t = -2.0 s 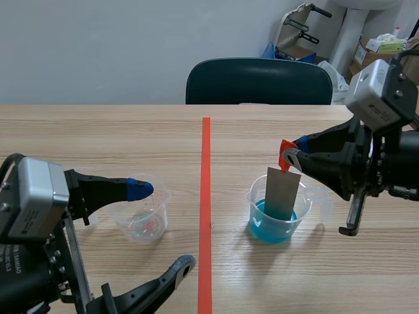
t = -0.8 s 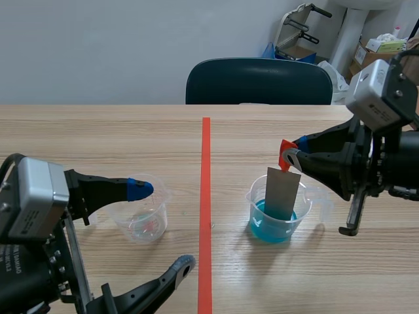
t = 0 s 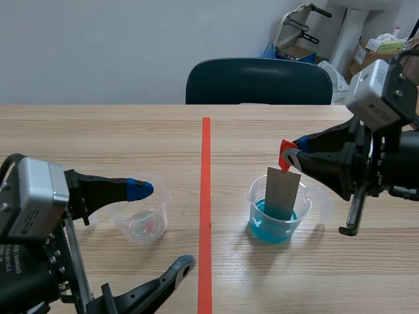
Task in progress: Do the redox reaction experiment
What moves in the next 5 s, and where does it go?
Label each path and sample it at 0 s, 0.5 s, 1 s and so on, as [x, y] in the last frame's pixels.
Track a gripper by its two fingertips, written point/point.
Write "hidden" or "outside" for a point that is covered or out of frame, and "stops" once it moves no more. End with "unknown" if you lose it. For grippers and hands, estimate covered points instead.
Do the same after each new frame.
metal plate with red tab: [282, 188] [282, 188] [282, 188] [282, 188] [283, 189] [293, 166] [293, 145] [291, 129] [291, 125] stops
robot's right gripper: [290, 152]/[290, 152] [290, 153]/[290, 152] [290, 153]/[290, 152] [290, 153]/[290, 152] [290, 153]/[290, 152] [307, 117]/[308, 116] [307, 86]/[308, 85] [309, 60]/[310, 59] [310, 55]/[311, 54] stops

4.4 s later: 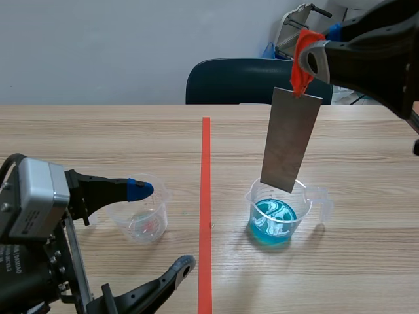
robot's left gripper: [149, 194]/[186, 253] [149, 194]/[186, 253] [149, 194]/[186, 253] [149, 194]/[186, 253] [149, 194]/[186, 253] [149, 194]/[186, 253] [149, 194]/[186, 253] [149, 194]/[186, 253] [149, 194]/[186, 254] [159, 209]/[169, 224] [184, 159]/[184, 159]

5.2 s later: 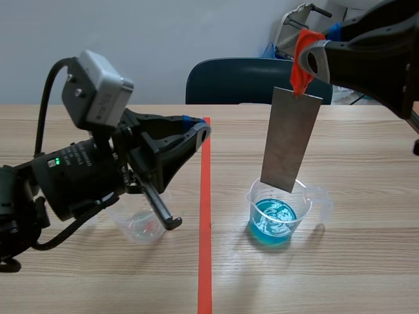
robot's left gripper: [203, 129]/[203, 129] [232, 149]/[232, 149] [238, 169]/[238, 169] [244, 174]/[244, 174] [217, 171]/[217, 171] [134, 185]/[137, 188] [30, 196]/[76, 255] outside/[39, 287] outside/[37, 273] outside/[32, 265] outside/[32, 265]

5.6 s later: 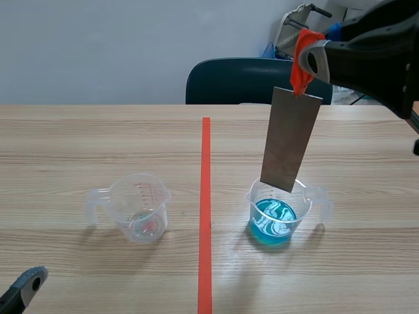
metal plate with red tab: [292, 126] [292, 126] [292, 126] [292, 126] [267, 113] [196, 102] [136, 111] [117, 114] [99, 118] stops
robot's right gripper: [310, 55]/[311, 54] [310, 55]/[311, 54] [310, 55]/[311, 54] [310, 55]/[311, 54] [277, 43]/[278, 41] [193, 17]/[193, 16] [117, 29]/[117, 27] [77, 33]/[77, 32] [71, 37]/[72, 36] stops

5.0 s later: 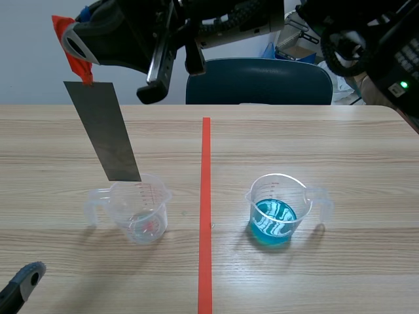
metal plate with red tab: [101, 118] [102, 119] [110, 120] [108, 118] [108, 118] [107, 117] [105, 116] [106, 116] [107, 116] [111, 133] [126, 157]
robot's right gripper: [73, 39]/[74, 38] [73, 40]/[74, 38] [81, 44]/[81, 43] [79, 42]/[79, 41] [79, 42]/[79, 41] [77, 39]/[77, 38] [76, 38]/[76, 37] [76, 38]/[77, 37] [75, 34]/[75, 33] [84, 71]/[85, 70] [112, 90]/[113, 89]

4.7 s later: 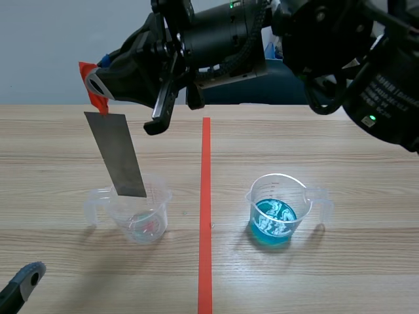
metal plate with red tab: [114, 144] [134, 166] [137, 177] [136, 184] [130, 202] stops
robot's right gripper: [94, 79]/[95, 78] [118, 113]/[119, 112] [127, 136]/[127, 135] [126, 146]/[131, 135] [113, 171]/[137, 118] stops

